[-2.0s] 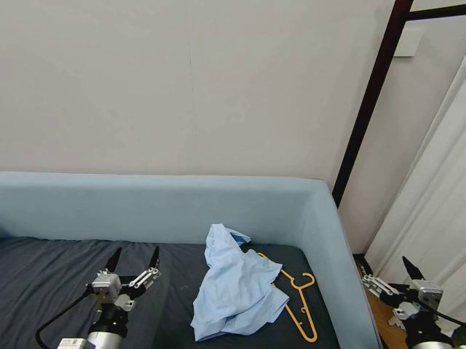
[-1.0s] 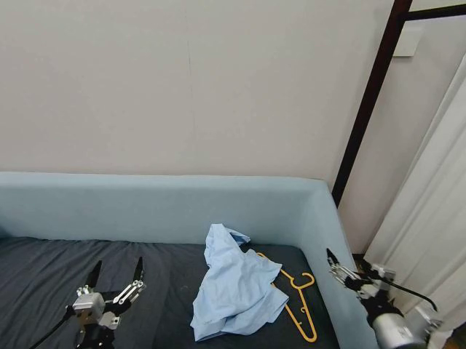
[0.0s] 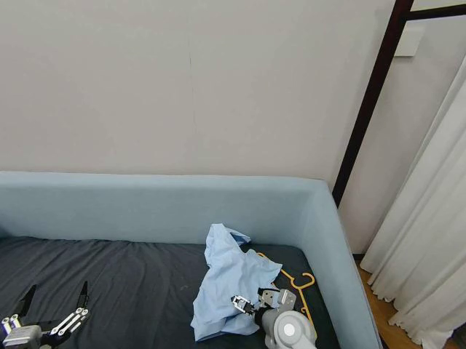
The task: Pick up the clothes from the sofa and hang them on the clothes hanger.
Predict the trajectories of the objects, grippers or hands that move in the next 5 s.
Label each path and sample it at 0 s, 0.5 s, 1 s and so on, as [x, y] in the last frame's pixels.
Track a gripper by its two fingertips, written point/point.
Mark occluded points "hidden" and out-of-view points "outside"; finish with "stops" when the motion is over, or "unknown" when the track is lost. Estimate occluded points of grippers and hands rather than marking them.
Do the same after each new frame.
light blue shirt: [236, 286] [236, 286] [236, 286] [237, 284] [238, 278] [252, 244] [265, 211] [258, 252] [252, 294] stops
robot's left gripper: [37, 288]/[84, 284] [26, 294]/[77, 289] [23, 294]/[75, 288] [34, 293]/[82, 287] [41, 286]/[88, 281] [56, 282]/[100, 277] [58, 283]/[101, 278] [76, 295]/[116, 292] [87, 312]/[124, 310] [119, 318]/[150, 319] [130, 322]/[160, 325]
robot's right gripper: [255, 312]/[235, 298] [246, 318]/[230, 305] [235, 313]/[229, 309] [233, 293]/[233, 293] [241, 244]/[241, 244] [275, 125]/[275, 125] [300, 60]/[300, 60] [230, 220]/[230, 219] [212, 248]/[209, 248] [232, 247]/[216, 251] [249, 248]/[223, 250]

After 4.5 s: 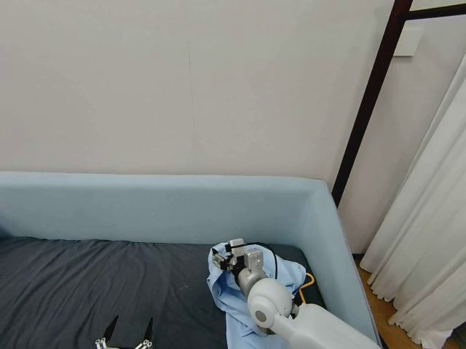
light blue shirt: [255, 294] [255, 294] [255, 294] [255, 294] [255, 294] [255, 294] [254, 293] [244, 290] [221, 292] [214, 295] [215, 296]
robot's left gripper: [119, 318]/[150, 319] [130, 322]/[160, 325] [168, 308]/[191, 322] [187, 312]/[209, 322] [201, 307]/[221, 312] [212, 302]/[221, 305] [212, 307]/[212, 307] [186, 258]/[186, 258] [151, 266]/[151, 266] [124, 286]/[124, 286] [130, 290]/[130, 290]
robot's right gripper: [232, 247]/[216, 251] [249, 248]/[223, 250] [276, 232]/[251, 230] [303, 244]/[278, 240] [305, 249]/[280, 244] [305, 249]/[280, 244] [304, 250]/[279, 244] [300, 246]/[275, 242] [272, 274]/[247, 277] [257, 291]/[233, 301] [242, 290]/[222, 308]

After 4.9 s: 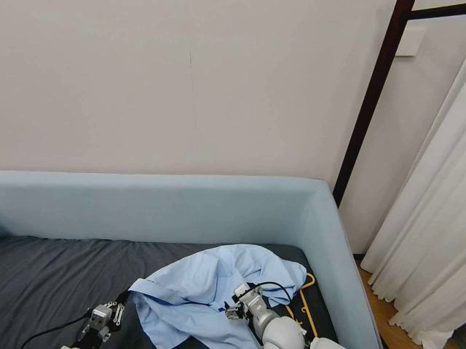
light blue shirt: [215, 296] [215, 296] [215, 296] [212, 295] [211, 285] [217, 241] [218, 225] [213, 286] [217, 302] [214, 301] [211, 298]
robot's left gripper: [129, 290]/[129, 290] [134, 291]/[134, 291] [131, 289]/[132, 289] [131, 286]/[131, 286] [124, 254]/[124, 254] [115, 184]/[116, 184] [117, 167]/[118, 167] [165, 262]/[165, 262] [150, 278]/[150, 278] [143, 270]/[143, 270] [143, 259]/[144, 259]
robot's right gripper: [247, 284]/[227, 301] [233, 294]/[215, 311] [227, 304]/[220, 311] [218, 303]/[218, 303] [228, 228]/[228, 228] [270, 137]/[270, 137] [275, 103]/[275, 103] [254, 228]/[254, 228] [267, 221]/[257, 222] [234, 275]/[210, 284] [223, 314]/[198, 331]

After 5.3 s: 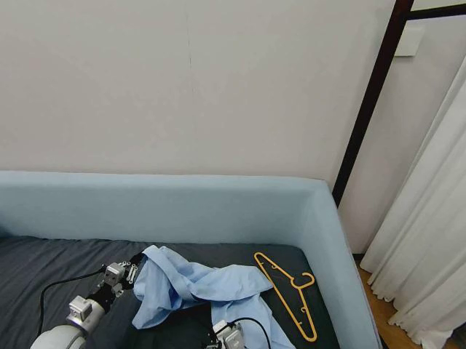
light blue shirt: [210, 295] [209, 295] [208, 295] [203, 297] [196, 300] [197, 302] [202, 304] [206, 301] stops
robot's left gripper: [143, 253]/[143, 253] [142, 251]/[142, 251] [141, 251]/[141, 251] [134, 233]/[134, 233] [129, 236]/[129, 236] [132, 253]/[132, 253] [147, 268]/[147, 268] [153, 264]/[153, 264] [154, 264]/[154, 265] [147, 258]/[147, 258] [147, 252]/[147, 252]
robot's right gripper: [227, 325]/[204, 342] [227, 328]/[217, 336] [222, 328]/[222, 328] [201, 263]/[201, 263] [215, 254]/[215, 254] [226, 277]/[226, 277] [248, 265]/[246, 265] [280, 247]/[267, 249] [295, 254]/[273, 260] [239, 294]/[217, 307] [216, 302]/[196, 318]

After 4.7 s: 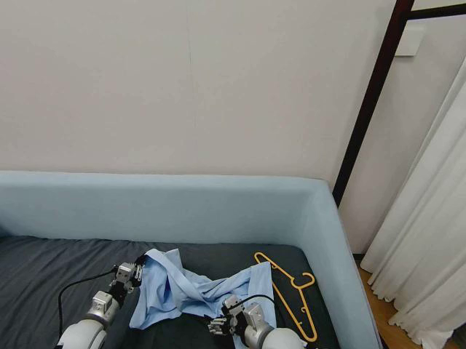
light blue shirt: [207, 298] [207, 298] [207, 298] [194, 295] [197, 295] [199, 275] [202, 296] [203, 308] stops
robot's left gripper: [145, 254]/[145, 254] [147, 253]/[147, 253] [148, 251]/[148, 251] [147, 244]/[147, 244] [143, 230]/[143, 230] [142, 204]/[143, 204] [156, 259]/[156, 259] [163, 276]/[163, 276] [161, 263]/[161, 263] [160, 261]/[160, 261] [159, 260]/[159, 260]
robot's right gripper: [225, 301]/[206, 315] [213, 302]/[197, 313] [206, 303]/[203, 305] [195, 286]/[195, 286] [206, 272]/[206, 272] [203, 236]/[203, 236] [219, 295]/[219, 295] [245, 264]/[236, 270] [258, 296]/[236, 315] [245, 324]/[221, 344] [239, 328]/[220, 343]

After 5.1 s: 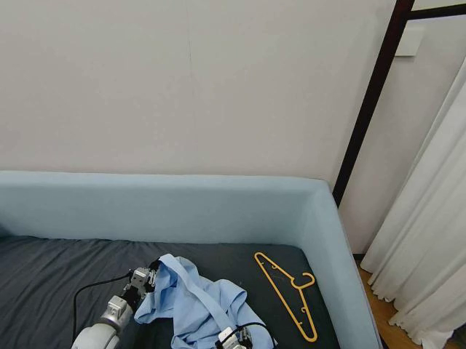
light blue shirt: [202, 307] [201, 306] [201, 305] [206, 298] [207, 291] [207, 285] [207, 281] [206, 280] stops
robot's left gripper: [159, 259]/[159, 259] [159, 259]/[159, 259] [157, 249]/[157, 249] [160, 269]/[163, 270] [150, 269]/[165, 273] [148, 273]/[168, 282] [158, 274]/[167, 278] [148, 275]/[162, 284] [138, 269]/[156, 282] [151, 275]/[168, 287] [157, 278]/[174, 291]
robot's right gripper: [236, 327]/[220, 341] [230, 329]/[227, 331] [221, 294]/[220, 294] [210, 257]/[210, 257] [204, 238]/[204, 238] [202, 220]/[202, 220] [206, 214]/[206, 214] [207, 207]/[207, 207] stops

